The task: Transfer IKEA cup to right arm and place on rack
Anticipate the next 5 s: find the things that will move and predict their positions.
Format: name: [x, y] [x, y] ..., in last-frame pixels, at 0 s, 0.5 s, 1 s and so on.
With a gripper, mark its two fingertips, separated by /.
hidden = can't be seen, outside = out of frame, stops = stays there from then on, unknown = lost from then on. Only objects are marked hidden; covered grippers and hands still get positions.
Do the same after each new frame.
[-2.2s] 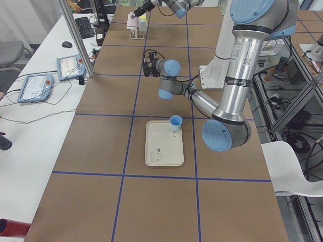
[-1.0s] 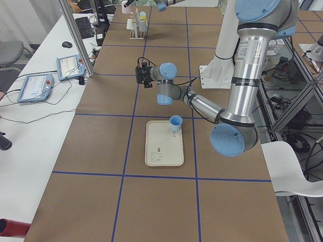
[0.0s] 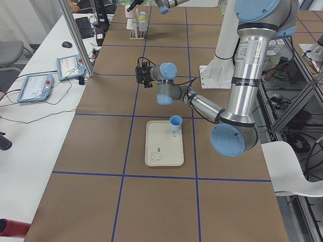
light blue cup: [176, 123] [176, 123] [176, 123] [176, 123] [176, 123] [176, 123] [176, 123] [176, 123] [176, 123] [175, 122] [170, 114]
pale pink cup: [129, 12] [130, 12] [130, 13] [131, 14] [131, 16] stops
robot's left gripper: [142, 83]/[141, 70] [143, 83]/[141, 70] [143, 83]/[141, 70] [143, 83]/[141, 70] [143, 83]/[141, 70] [141, 84]/[140, 71] [144, 107]/[144, 94] [159, 129]/[159, 116] [173, 131]/[173, 118] [178, 130]/[178, 122] [176, 125]/[176, 124]
robot's right gripper: [129, 12]/[132, 9] [130, 13]/[132, 9] [130, 13]/[133, 9] [131, 13]/[133, 9] [131, 14]/[134, 10] [131, 14]/[134, 9] [130, 15]/[133, 11] [133, 17]/[136, 14] [140, 17]/[143, 16] stops

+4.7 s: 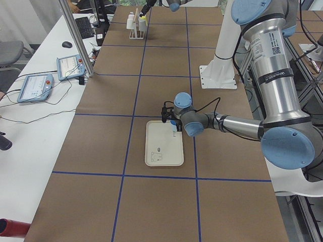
light blue cup: [175, 121] [165, 107] [159, 89] [156, 68] [153, 48] [154, 41] [156, 38] [158, 34] [160, 33] [162, 33] [164, 32]
robot's left gripper: [178, 128]/[178, 125] [171, 118]/[171, 117] [159, 87]/[159, 87] [156, 60]/[156, 59] [156, 50]/[156, 50] [158, 43]/[158, 43] [159, 40]/[159, 40] [161, 40]/[160, 40] [164, 38]/[163, 38] [166, 38]/[166, 37] [167, 37]/[167, 37]
robot's right gripper: [142, 17]/[144, 16] [142, 17]/[145, 16] [144, 18]/[148, 20] [152, 24]/[156, 29] [157, 26]/[162, 34] [156, 26]/[162, 36] stops

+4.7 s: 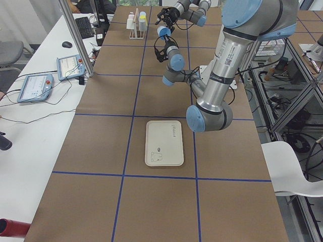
light blue cup: [164, 32] [164, 31] [162, 31] [155, 31] [148, 31] [138, 18] [129, 4] [129, 1] [129, 3] [129, 6] [130, 8]
robot's left gripper: [167, 38]/[167, 37] [167, 37]/[167, 36] [167, 37]/[167, 36] [169, 42]/[164, 33] [163, 51]/[159, 39] [159, 60]/[156, 48] [158, 63]/[155, 51] [158, 65]/[154, 53] stops
robot's right gripper: [157, 26]/[163, 36] [157, 26]/[163, 36] [157, 29]/[162, 36] [156, 28]/[161, 35] [144, 27]/[147, 33] [132, 14]/[134, 15] outside outside [126, 0]/outside [125, 4]/[128, 1] [126, 5]/[129, 2]

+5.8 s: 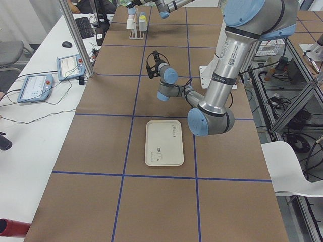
robot's left gripper: [158, 66]/[154, 54] [158, 66]/[154, 54] [156, 66]/[153, 54] [147, 75]/[147, 62] [131, 98]/[134, 85] [113, 139]/[121, 126] [112, 168]/[120, 153] [119, 165]/[127, 149] [131, 163]/[138, 146] [139, 163]/[145, 146] [140, 160]/[145, 144]
robot's right gripper: [128, 7]/[131, 4] [128, 8]/[131, 5] [127, 10]/[131, 5] [126, 10]/[130, 6] [130, 8]/[133, 3] [141, 1]/outside outside outside stops

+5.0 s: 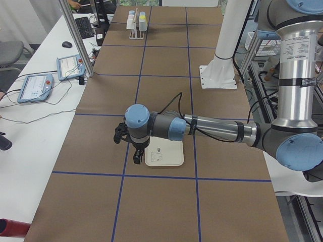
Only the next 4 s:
robot's right gripper: outside [160, 1]/outside [161, 5]/[157, 1] [161, 8]/[158, 3] stops

